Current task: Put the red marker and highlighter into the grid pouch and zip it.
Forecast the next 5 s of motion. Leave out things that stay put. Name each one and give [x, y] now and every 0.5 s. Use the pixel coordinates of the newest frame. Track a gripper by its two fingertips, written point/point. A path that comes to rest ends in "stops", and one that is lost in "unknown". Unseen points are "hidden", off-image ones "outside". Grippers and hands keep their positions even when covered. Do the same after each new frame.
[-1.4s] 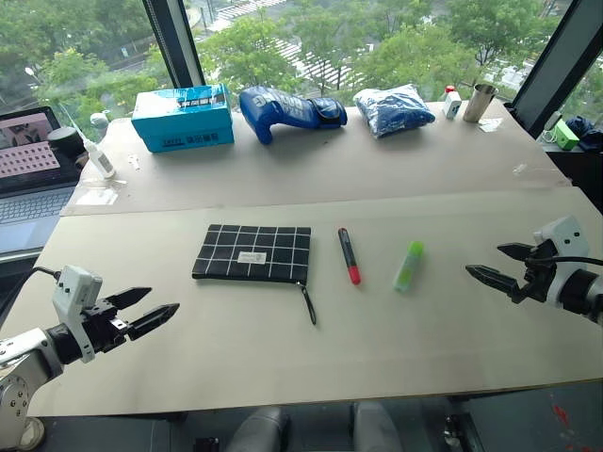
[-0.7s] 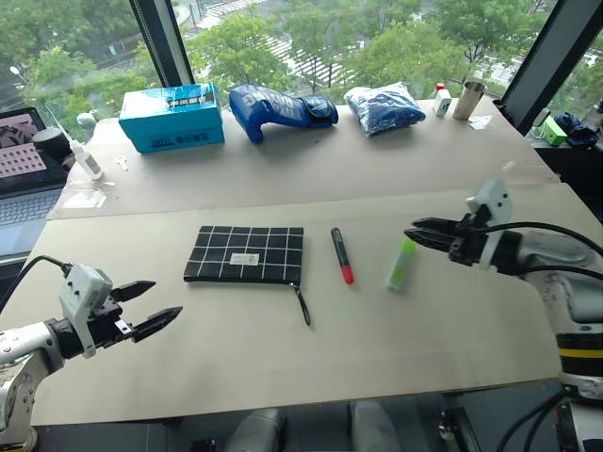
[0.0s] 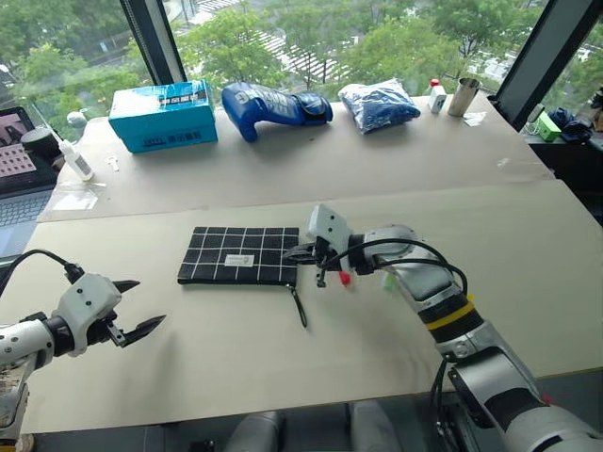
black grid pouch: [239, 256] [240, 256] [242, 255] [242, 255] [242, 255] [243, 251] [249, 240] [254, 240] [254, 237] stops
left gripper: [140, 282]/[167, 315] [156, 264]/[177, 300] [172, 246]/[188, 284] [185, 239]/[197, 274] [199, 262]/[200, 266] [199, 267]/[199, 271] [207, 263]/[208, 266] [214, 265]/[215, 269] [216, 264]/[217, 268] [217, 263]/[219, 266] [220, 261]/[222, 265]
right gripper: [285, 252]/[282, 256] [285, 259]/[283, 263] [285, 265]/[285, 270] [285, 269]/[285, 274] [285, 269]/[285, 274] [306, 218]/[292, 235] [324, 237]/[301, 260] [318, 238]/[294, 262] [308, 240]/[290, 255] [296, 243]/[288, 249] [287, 244]/[284, 247]

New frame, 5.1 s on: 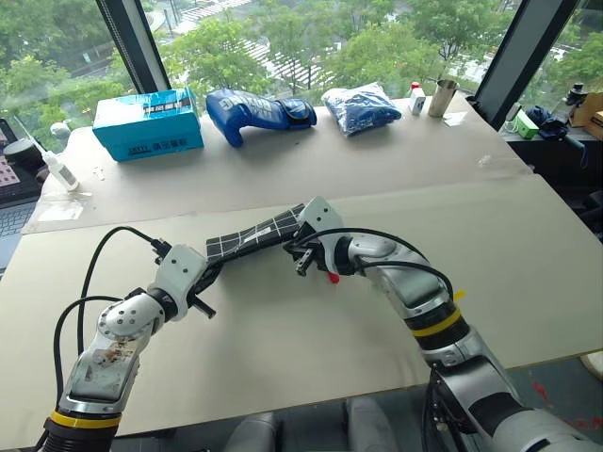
black grid pouch: [258, 235] [251, 231] [244, 227] stops
right gripper: [285, 244]/[283, 247] [288, 226]/[285, 229] [291, 209]/[288, 212] [254, 229]/[252, 233] [270, 205]/[268, 209] [240, 234]/[237, 237] [252, 211]/[249, 215] [231, 230]/[228, 234] [250, 224]/[247, 228] [270, 218]/[268, 222] [279, 223]/[260, 241]

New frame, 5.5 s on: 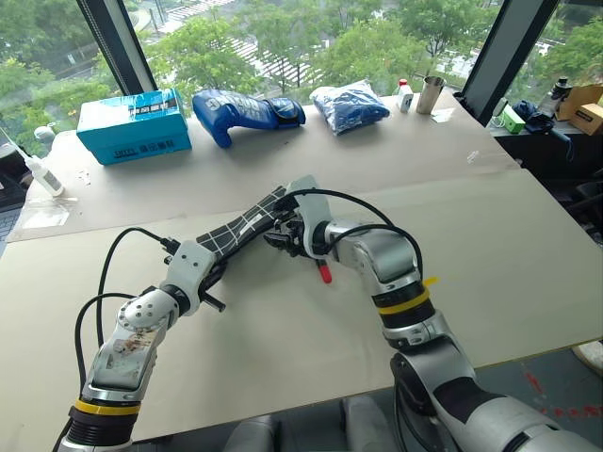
black grid pouch: [245, 227] [244, 227] [241, 227] [240, 224] [238, 226] [249, 228] [247, 228] [250, 235] [246, 244] stops
green highlighter: hidden hidden hidden [375, 262] hidden [377, 262] hidden [382, 263] [383, 263] [379, 262] [376, 239]
left gripper: [225, 259]/[227, 263] [225, 259]/[227, 263] [225, 259]/[227, 263] [224, 260]/[226, 264] [225, 259]/[227, 263] [225, 259]/[227, 263] [227, 261]/[229, 265] [204, 260]/[206, 265] [210, 273]/[212, 278] [216, 271]/[218, 276] [218, 275]/[220, 280]
right gripper: [280, 220]/[264, 235] [273, 221]/[270, 225] [255, 221]/[253, 225] [233, 239]/[230, 243] [267, 220]/[264, 224] [238, 246]/[236, 250] [280, 229]/[260, 246] [388, 221]/[367, 234] [408, 233]/[383, 244] [386, 257]/[365, 265] [378, 242]/[369, 245]

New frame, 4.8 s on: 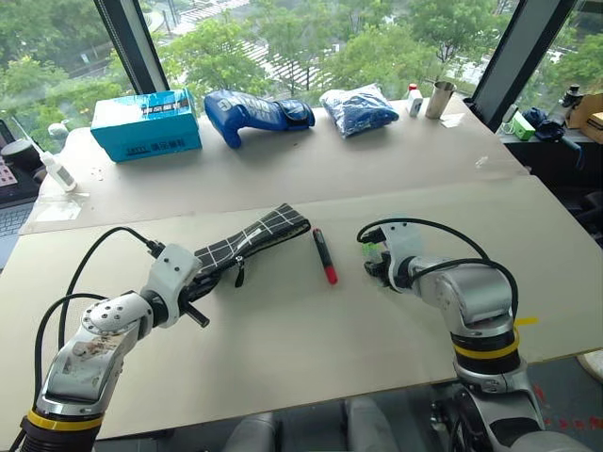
black grid pouch: [251, 241] [251, 249] [254, 247] [255, 248] [255, 246] [253, 239] [255, 241] [261, 237] stops
green highlighter: [376, 263] [376, 203] [321, 263] [307, 257] [287, 251] [269, 243] [275, 241] [281, 237] stops
left gripper: [219, 271]/[220, 276] [218, 282]/[220, 286] [222, 279]/[224, 283] [227, 282]/[229, 287] [232, 284]/[233, 288] [234, 282]/[236, 286] [234, 282]/[236, 287] [241, 275]/[243, 280] [242, 272]/[244, 277] stops
right gripper: [376, 264]/[366, 266] [382, 209]/[374, 213] [332, 262]/[331, 268] [313, 256]/[312, 262] [288, 248]/[288, 255] [263, 240]/[265, 248] [273, 232]/[277, 251] [313, 179]/[304, 219] [333, 197]/[313, 231] [347, 235]/[318, 255] [340, 249]/[325, 258]

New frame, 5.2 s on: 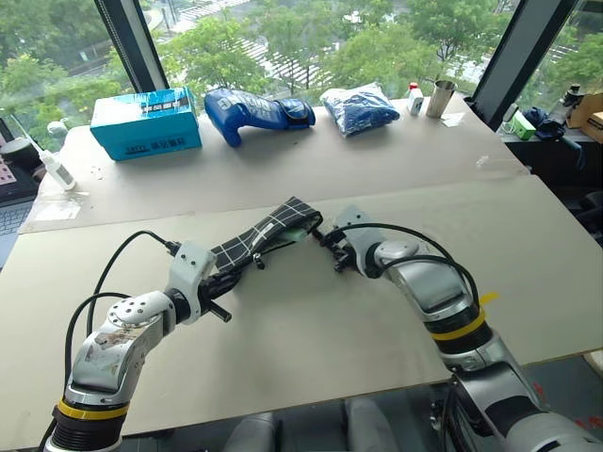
black grid pouch: [265, 235] [267, 234] [269, 234] [269, 238] [269, 235] [268, 235] [256, 228] [265, 235] [263, 232] [272, 232] [276, 232]
red and black marker: [333, 249] [351, 203] [303, 240] [317, 234] [322, 244] [303, 232] [267, 233] [280, 234] [274, 224] [284, 228] hidden
green highlighter: [284, 238] [285, 235] [287, 234] [290, 240] [289, 238] [286, 238] [267, 230] hidden [278, 235] [287, 234] hidden
right gripper: [339, 250]/[333, 254] [362, 205]/[356, 212] [316, 238]/[314, 245] [322, 231]/[322, 238] [335, 239]/[335, 246] [316, 226]/[316, 234] [268, 229]/[270, 235] [280, 226]/[284, 239] [295, 207]/[300, 242] [326, 259]/[315, 285] [277, 251]/[262, 271]

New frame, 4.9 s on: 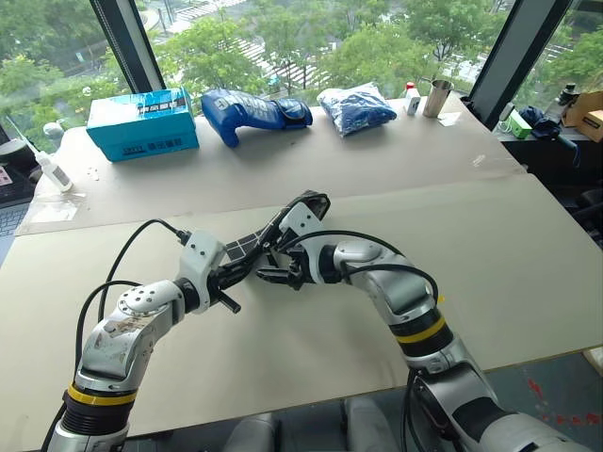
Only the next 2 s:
black grid pouch: [275, 231] [281, 236] [287, 242] [284, 238] [299, 249]
right gripper: [271, 250]/[255, 273] [300, 251]/[291, 265] [329, 252]/[327, 256] [367, 226]/[358, 239] [409, 245]/[400, 265]

